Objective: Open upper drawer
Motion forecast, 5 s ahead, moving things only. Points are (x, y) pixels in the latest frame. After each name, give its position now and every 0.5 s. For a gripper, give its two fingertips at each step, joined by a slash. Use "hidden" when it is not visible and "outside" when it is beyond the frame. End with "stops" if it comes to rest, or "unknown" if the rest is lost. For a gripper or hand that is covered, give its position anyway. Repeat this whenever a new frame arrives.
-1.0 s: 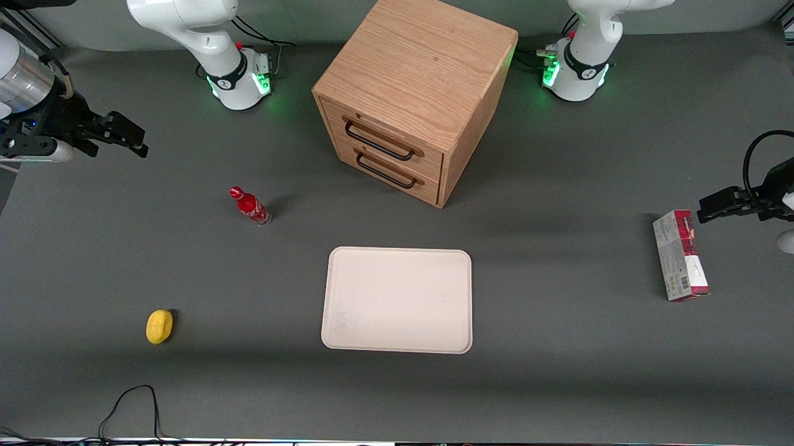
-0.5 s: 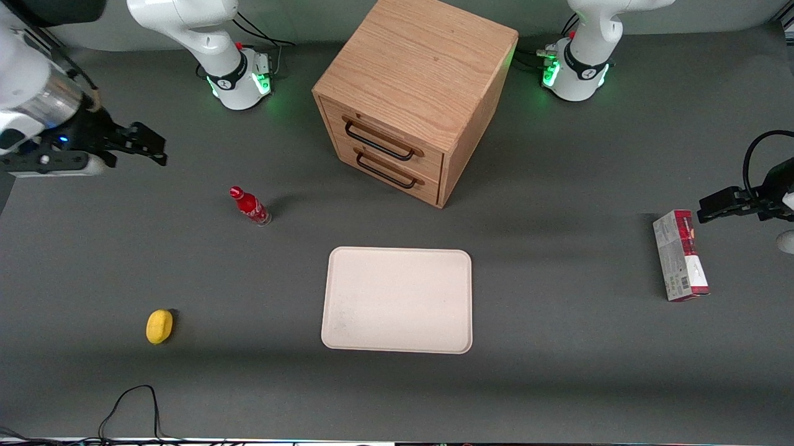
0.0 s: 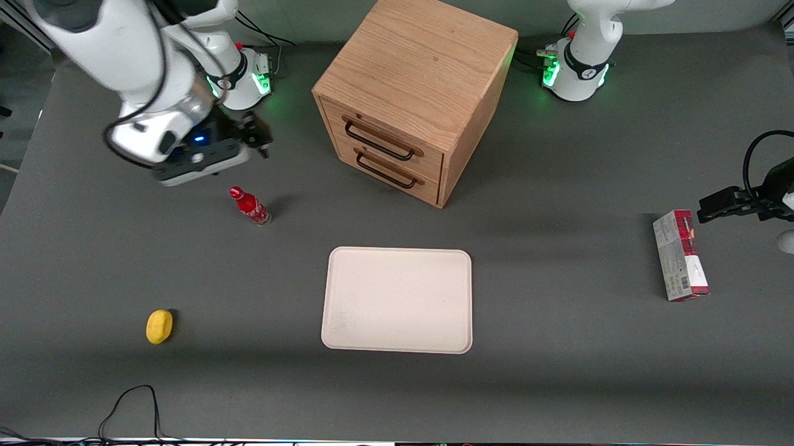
wooden upper drawer with black handle: (408, 97) (408, 97) (408, 97) (408, 97) (408, 97) (399, 111) (374, 151) (358, 176) (352, 186) stops
gripper: (218, 170)/(264, 155) (306, 148)/(338, 114) (346, 152)/(367, 114) (356, 165)/(375, 131) (356, 177)/(375, 145) (349, 194)/(368, 162) (310, 246)/(332, 213) (288, 276)/(313, 242) (227, 288)/(263, 252) (151, 221)/(198, 210) (124, 159)/(169, 159)

